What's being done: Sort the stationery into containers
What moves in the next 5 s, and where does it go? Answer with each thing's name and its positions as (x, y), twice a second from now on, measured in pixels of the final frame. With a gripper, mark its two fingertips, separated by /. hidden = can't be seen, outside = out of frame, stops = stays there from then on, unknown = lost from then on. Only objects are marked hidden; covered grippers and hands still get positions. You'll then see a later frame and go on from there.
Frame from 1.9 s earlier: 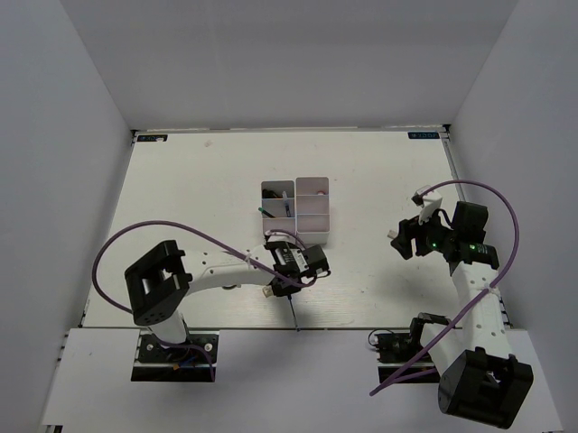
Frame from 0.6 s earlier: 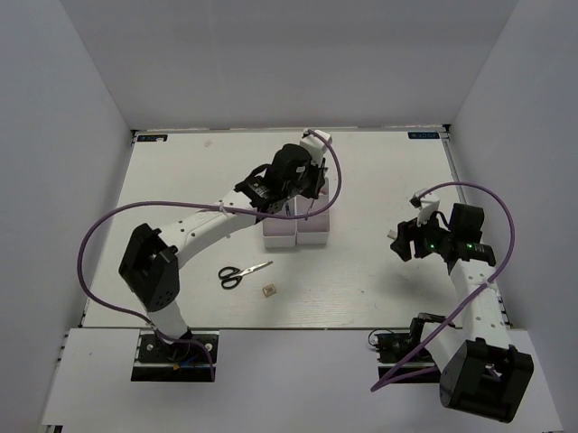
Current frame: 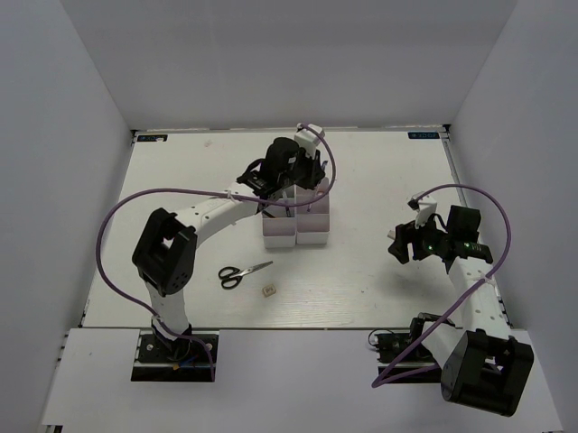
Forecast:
blue pen: (317, 186) (318, 193) (320, 193) (319, 185) (315, 188) (318, 209) (322, 213) stops
white eraser: (392, 235) (392, 235) (392, 235) (392, 235) (392, 235) (392, 235) (392, 235) (392, 235) (392, 235) (385, 247) (354, 239)
robot's left gripper: (321, 173)/(324, 174) (323, 185)/(325, 186) (327, 180)/(329, 182) (323, 172)/(326, 174) (318, 177)/(320, 179) (314, 183)/(326, 191) (325, 195)/(328, 197) (229, 260)/(253, 265) (233, 286)/(256, 285) (253, 289)/(275, 291) (258, 283)/(274, 291)
robot's right gripper: (389, 248)/(409, 239) (389, 248)/(409, 239) (389, 248)/(409, 239) (388, 251)/(408, 241) (388, 251)/(407, 242) (388, 252)/(408, 242) (395, 245)/(406, 239) (396, 239)/(410, 225) (395, 238)/(397, 234) (387, 250)/(387, 248) (347, 226)/(347, 224)

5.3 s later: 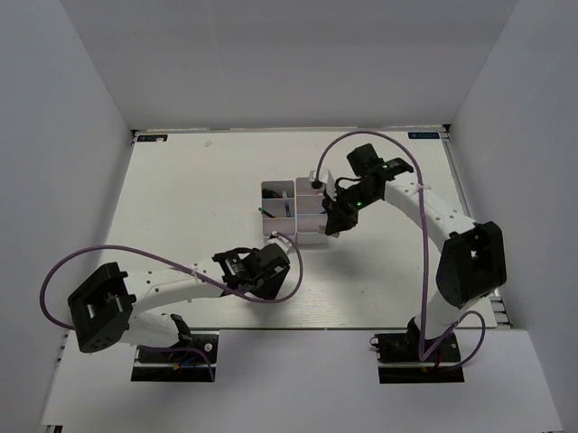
robot's left gripper: (257, 282)/(274, 291) (252, 287)/(268, 298) (259, 285)/(273, 298) (269, 286)/(277, 295) (281, 283)/(284, 287) (321, 236)/(324, 239) (315, 226)/(318, 229) (317, 217)/(320, 219) (312, 213)/(321, 219) (298, 226)/(304, 232) (228, 269)/(228, 269)
robot's right gripper: (326, 232)/(326, 229) (316, 230)/(317, 225) (312, 232)/(315, 220) (321, 219)/(325, 207) (359, 229)/(370, 213) (389, 238)/(389, 238) (388, 247)/(388, 247) (387, 248)/(387, 248) (383, 250)/(388, 246) (360, 259)/(361, 256) (353, 265)/(356, 259)

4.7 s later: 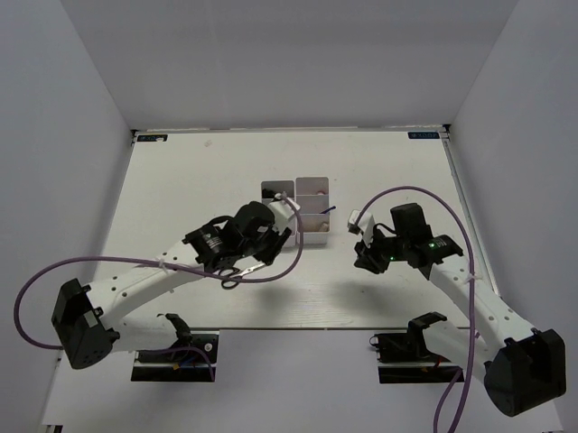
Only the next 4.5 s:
black-handled scissors: (242, 273) (242, 273) (242, 273) (243, 271) (250, 258) (262, 233) hidden hidden hidden hidden
robot's left gripper: (269, 241)/(279, 249) (219, 268)/(219, 268) (218, 273)/(223, 273) (218, 272)/(223, 272) (226, 263)/(226, 263) (230, 212)/(230, 212) (251, 191)/(251, 191) (259, 197)/(259, 197) (261, 198)/(264, 206) (257, 193)/(279, 216)
robot's right gripper: (354, 263)/(357, 257) (353, 265)/(356, 259) (354, 267)/(357, 260) (354, 266)/(357, 259) (354, 267)/(358, 257) (354, 267)/(358, 256) (356, 268)/(360, 257) (357, 266)/(362, 255) (358, 265)/(364, 253) (356, 268)/(370, 244)

